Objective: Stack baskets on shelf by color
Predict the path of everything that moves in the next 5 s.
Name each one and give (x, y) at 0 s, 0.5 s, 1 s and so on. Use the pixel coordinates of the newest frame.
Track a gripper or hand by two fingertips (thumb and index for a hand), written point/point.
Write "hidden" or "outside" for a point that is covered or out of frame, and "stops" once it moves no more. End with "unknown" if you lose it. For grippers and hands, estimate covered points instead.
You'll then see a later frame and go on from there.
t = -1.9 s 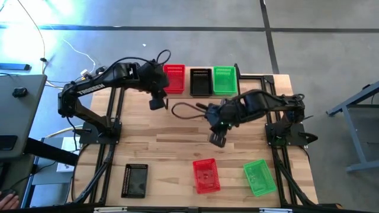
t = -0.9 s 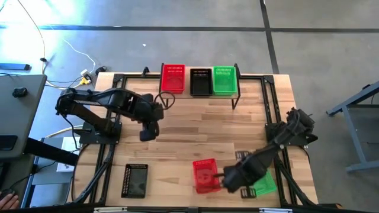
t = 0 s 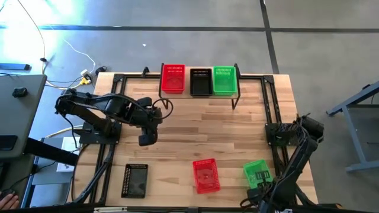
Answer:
green plastic basket: (259, 177) (259, 175) (254, 175) (245, 170) (227, 141) (227, 113) (227, 86) (225, 72) (225, 76) stops
robot's left gripper: (156, 121)/(157, 129) (156, 121)/(157, 129) (156, 121)/(157, 129) (157, 118)/(158, 126) (157, 110)/(159, 118) (157, 100)/(158, 108) (156, 97)/(158, 104) (155, 98)/(159, 104) stops
robot's right gripper: (265, 197)/(264, 192) (264, 193)/(263, 189) (262, 192)/(262, 191) (243, 185)/(243, 185) (223, 151)/(223, 151) (215, 112)/(215, 112) (223, 86)/(223, 86) (225, 84)/(225, 84) (225, 87)/(225, 87) (226, 87)/(226, 86) (225, 88)/(226, 83)

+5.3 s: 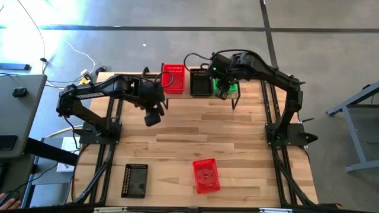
black plastic basket: (135, 180) (135, 180) (135, 180) (135, 180) (135, 180) (135, 180) (135, 180) (135, 181) (137, 182) (149, 169) (160, 152)
human hand: (5, 195)/(15, 199) (5, 196)/(14, 201) (1, 201)/(9, 203) (1, 200)/(11, 201) (1, 200)/(13, 201) (3, 200)/(14, 201) (5, 201)/(15, 201) (5, 202)/(14, 202) (1, 202)/(7, 204) stops
robot's left gripper: (157, 105)/(159, 112) (153, 125)/(152, 133) (143, 139)/(146, 146) (129, 149)/(134, 155) (119, 156)/(126, 160) (120, 166)/(127, 169) (122, 170)/(129, 173) (122, 170)/(128, 173) (128, 173)/(129, 173) (143, 161)/(143, 161) (154, 143)/(154, 143)
robot's right gripper: (220, 85)/(223, 80) (213, 96)/(216, 91) (212, 115)/(214, 109) (212, 120)/(214, 114) (211, 119)/(213, 114) (211, 122)/(213, 116) (211, 124)/(213, 118) (211, 124)/(213, 118) (212, 125)/(213, 119) (206, 140)/(206, 134) (195, 156)/(194, 149)

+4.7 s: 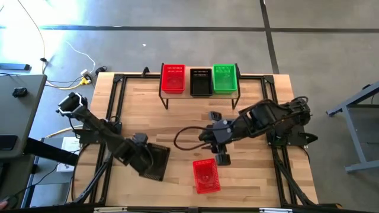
black plastic basket: (155, 162) (164, 146) (173, 140) (180, 135) (182, 134) (186, 133) (189, 134) (197, 138) (195, 133) (202, 104) (208, 76)
robot's left gripper: (148, 153)/(148, 153) (157, 138)/(157, 138) (171, 130)/(171, 130) (174, 127)/(174, 127) (176, 127)/(176, 127) (179, 127)/(179, 127) (178, 129)/(181, 129) (178, 126)/(182, 128) (174, 113)/(177, 116) (164, 101)/(166, 104) (161, 94)/(163, 98)
robot's right gripper: (203, 147)/(202, 140) (190, 160)/(189, 154) (184, 163)/(182, 156) (181, 157)/(179, 151) (185, 153)/(185, 147) (190, 150)/(189, 148) (192, 148)/(192, 148) (199, 151)/(199, 151) (198, 146)/(198, 146) (198, 118)/(198, 118) (207, 94)/(207, 94)

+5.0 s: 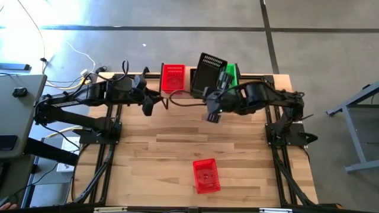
black plastic basket: (208, 76) (206, 73) (204, 71) (202, 74) (201, 78) stops
robot's left gripper: (161, 94)/(163, 98) (159, 87)/(162, 90) (157, 84)/(161, 87) (155, 81)/(159, 83) (155, 80)/(159, 82) (155, 80)/(159, 82) (155, 80)/(159, 82) (155, 80)/(159, 82) (156, 82)/(160, 85) (157, 84)/(161, 87) (156, 87)/(159, 90)
robot's right gripper: (207, 94)/(207, 94) (203, 88)/(203, 88) (206, 84)/(206, 84) (208, 88)/(208, 88) (206, 88)/(206, 88) (205, 90)/(205, 90) (204, 90)/(204, 90) (204, 88)/(205, 83) (202, 86)/(204, 81) (201, 86)/(203, 82) (200, 88)/(202, 84)

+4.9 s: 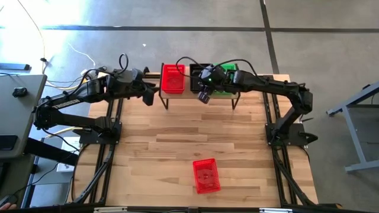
red plastic basket: (206, 176) (206, 176) (206, 176) (206, 176) (206, 176) (207, 175) (207, 172) (198, 159) (182, 140) (170, 126) (167, 122)
robot's left gripper: (156, 85)/(160, 88) (155, 93)/(158, 96) (157, 105)/(160, 109) (158, 112)/(160, 116) (158, 115)/(160, 120) (157, 121)/(159, 127) (159, 126)/(161, 131) (159, 132)/(161, 138) (158, 137)/(158, 144) (158, 140)/(156, 147) (160, 138)/(159, 145)
robot's right gripper: (201, 85)/(203, 81) (198, 101)/(201, 97) (202, 135)/(203, 131) (210, 155)/(213, 151) (212, 165)/(216, 162) (214, 166)/(218, 163) (215, 162)/(215, 162) (206, 149)/(206, 149) (191, 127)/(191, 127) (179, 114)/(179, 114) (176, 111)/(176, 111)

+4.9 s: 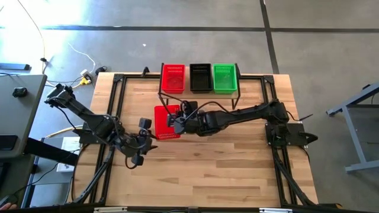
red plastic basket: (168, 122) (166, 121) (164, 120) (163, 120) (161, 121) (161, 112) (163, 95) (168, 77) (171, 72) (174, 73) (174, 74)
robot's left gripper: (159, 140)/(158, 146) (163, 133)/(163, 139) (161, 134)/(161, 134) (161, 135)/(161, 135) (161, 136)/(161, 137) (159, 132)/(159, 132) (163, 112)/(163, 112) (170, 93)/(170, 93) (171, 85)/(171, 85) (174, 86)/(174, 86) (175, 86)/(175, 87)
robot's right gripper: (177, 111)/(177, 111) (174, 112)/(174, 112) (174, 113)/(174, 113) (173, 114)/(173, 114) (171, 114)/(175, 114) (175, 108)/(180, 105) (182, 94)/(187, 91) (193, 75)/(198, 71) (198, 64)/(203, 60) (200, 62)/(205, 58) (200, 61)/(205, 57)

